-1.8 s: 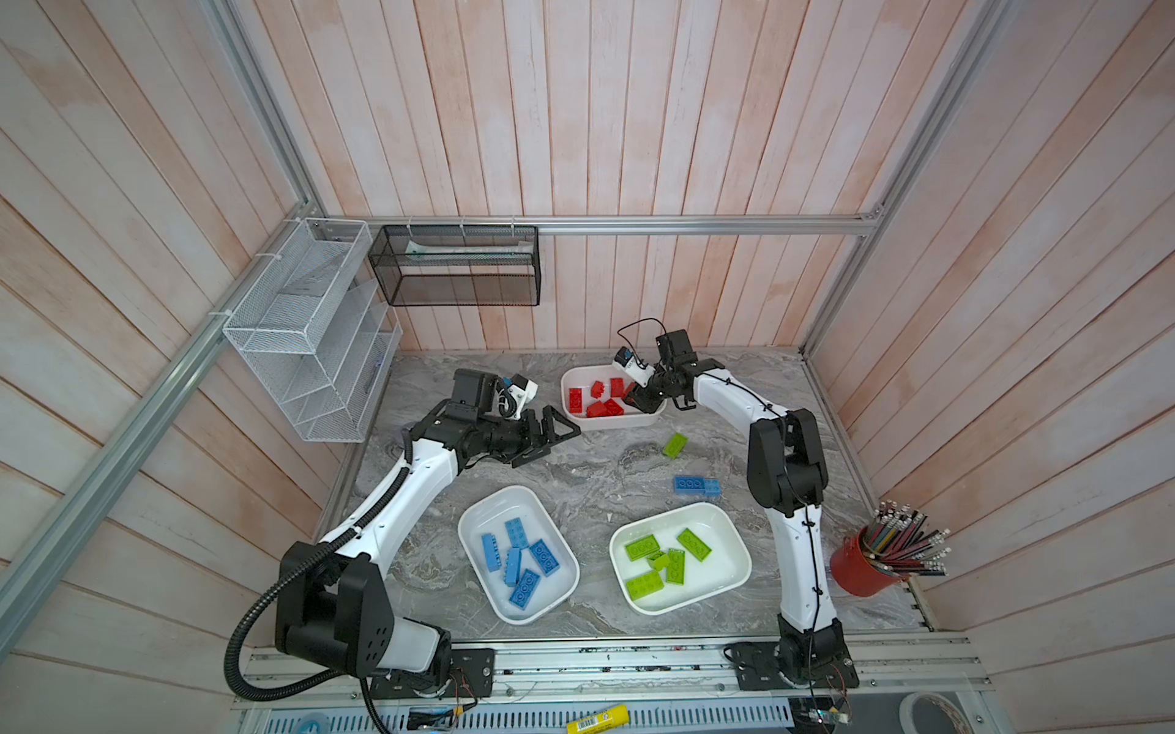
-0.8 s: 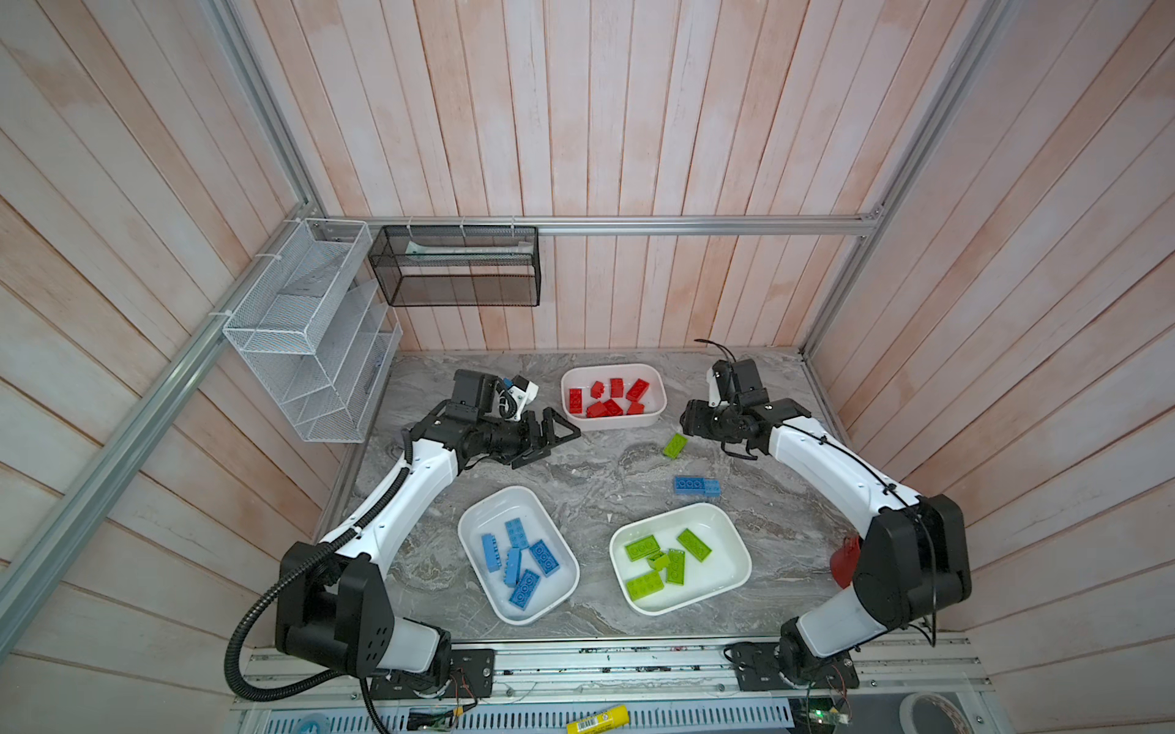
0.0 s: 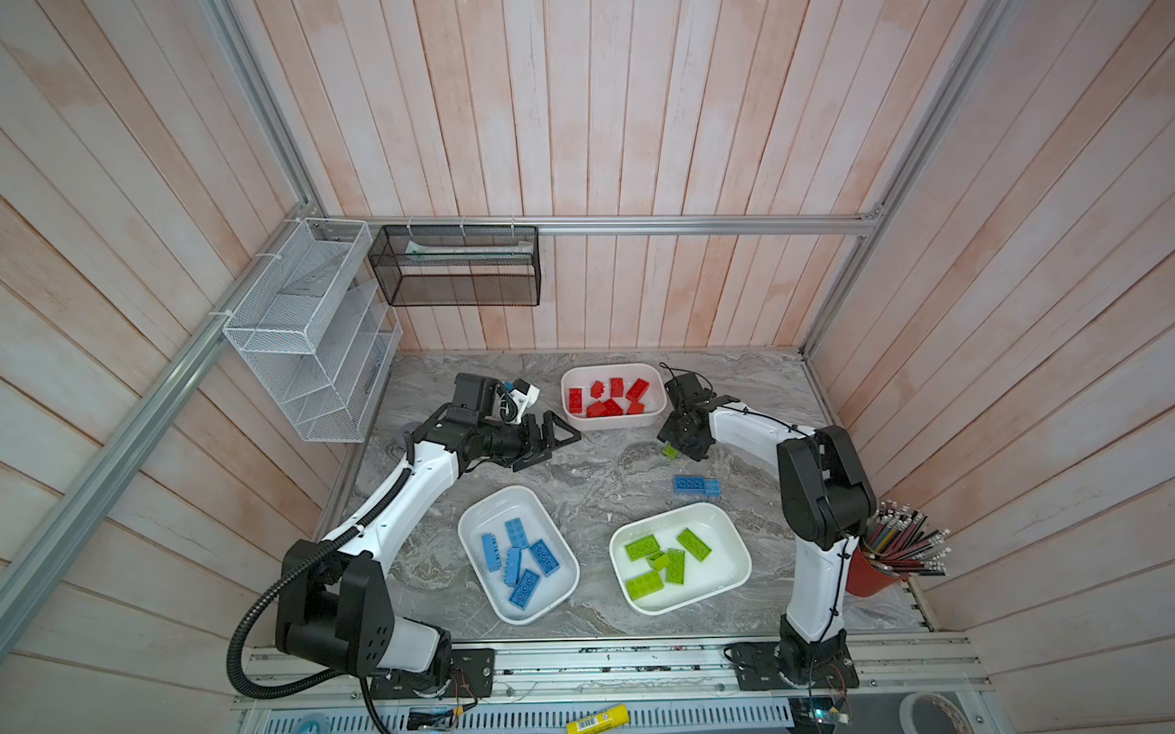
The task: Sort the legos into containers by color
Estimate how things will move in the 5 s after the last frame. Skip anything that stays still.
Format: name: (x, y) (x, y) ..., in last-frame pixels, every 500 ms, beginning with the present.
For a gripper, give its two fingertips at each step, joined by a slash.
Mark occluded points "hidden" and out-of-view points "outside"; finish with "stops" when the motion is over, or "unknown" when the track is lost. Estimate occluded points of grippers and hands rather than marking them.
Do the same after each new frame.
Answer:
green lego brick: (674, 444) (679, 447) (687, 463) (697, 529) (702, 579) stops
robot's right gripper: (666, 437)/(689, 449) (677, 445)/(691, 452) (689, 432)/(701, 437) (682, 521)/(696, 521) (687, 576)/(709, 573) (691, 478)/(720, 481) (677, 469)/(706, 474) (668, 470)/(691, 494) (672, 476)/(692, 500) (682, 469)/(694, 485) (686, 468)/(696, 478)

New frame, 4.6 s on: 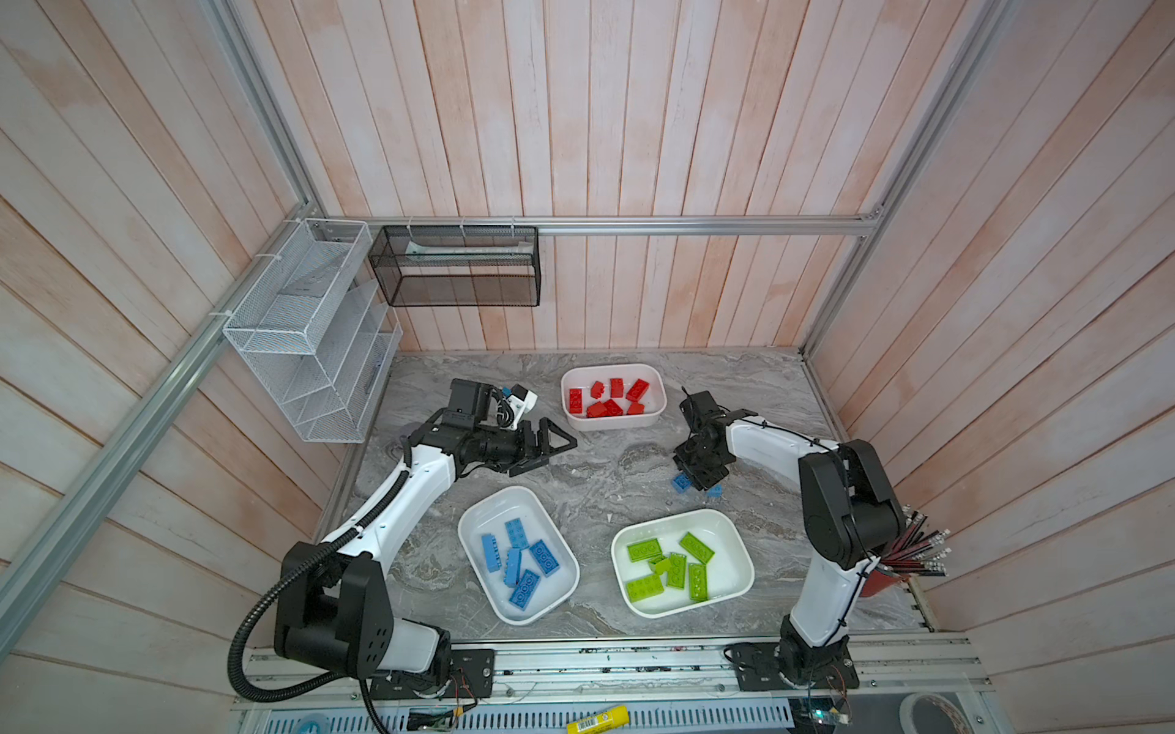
long blue lego brick: (687, 479) (679, 474) (628, 482) (566, 543) (529, 578) stops
small blue lego brick: (712, 490) (712, 490) (712, 490) (712, 490) (712, 490) (712, 490) (712, 490) (712, 490) hidden hidden (566, 519)
robot's left gripper: (549, 459)/(576, 444) (549, 460)/(575, 444) (530, 454)/(557, 437) (514, 455)/(543, 436) (511, 463)/(541, 443) (518, 458)/(544, 436) (523, 458)/(548, 435) stops
robot's right gripper: (682, 469)/(694, 484) (683, 462)/(694, 471) (611, 469)/(624, 466) (540, 546)/(546, 533) (515, 567)/(525, 538) (621, 455)/(642, 440) (697, 459)/(726, 459) (704, 483)/(729, 485) (708, 486)/(721, 486) (679, 446)/(692, 445) (567, 515)/(575, 503)

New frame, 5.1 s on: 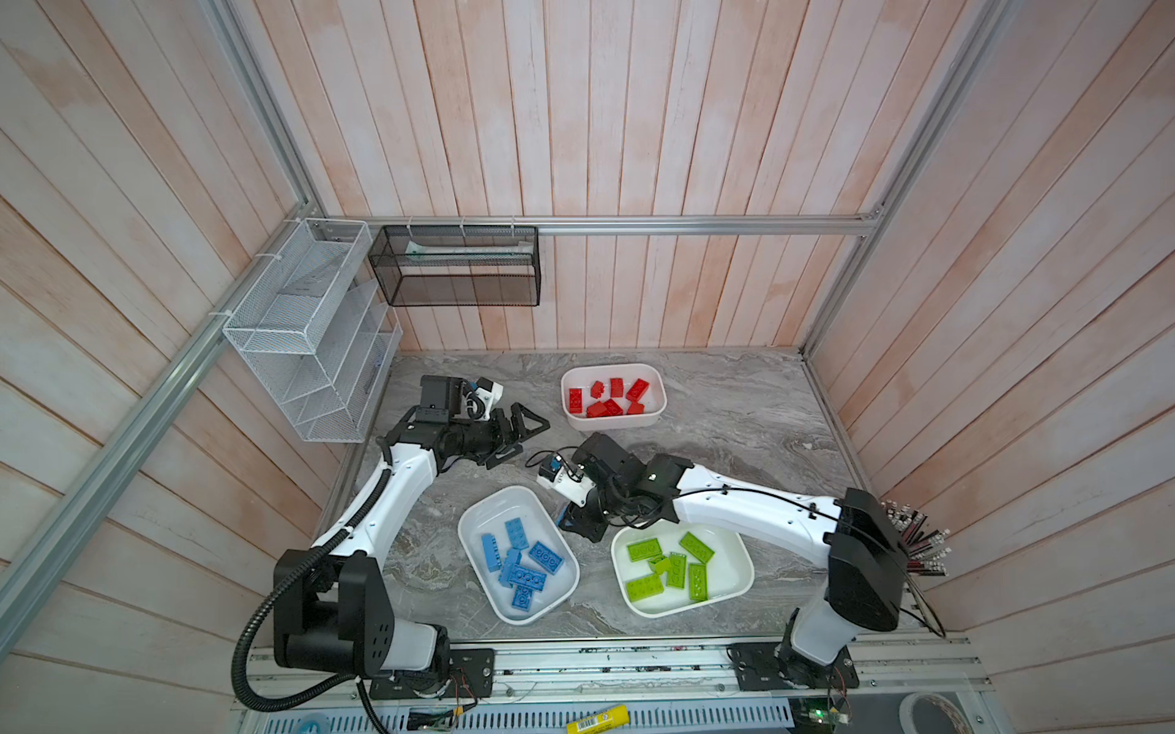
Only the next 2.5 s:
small blue lego brick: (566, 519) (536, 523) (529, 517) (521, 511) stops
robot's left gripper: (523, 448)/(548, 426) (522, 446)/(548, 424) (521, 445)/(547, 423) (506, 441)/(538, 425) (435, 455)/(478, 449) (437, 435)/(479, 434)
robot's right gripper: (561, 526)/(568, 513) (533, 532)/(539, 518) (524, 533)/(534, 506) (639, 441)/(664, 421) (727, 428)/(771, 428) (744, 409)/(787, 412)

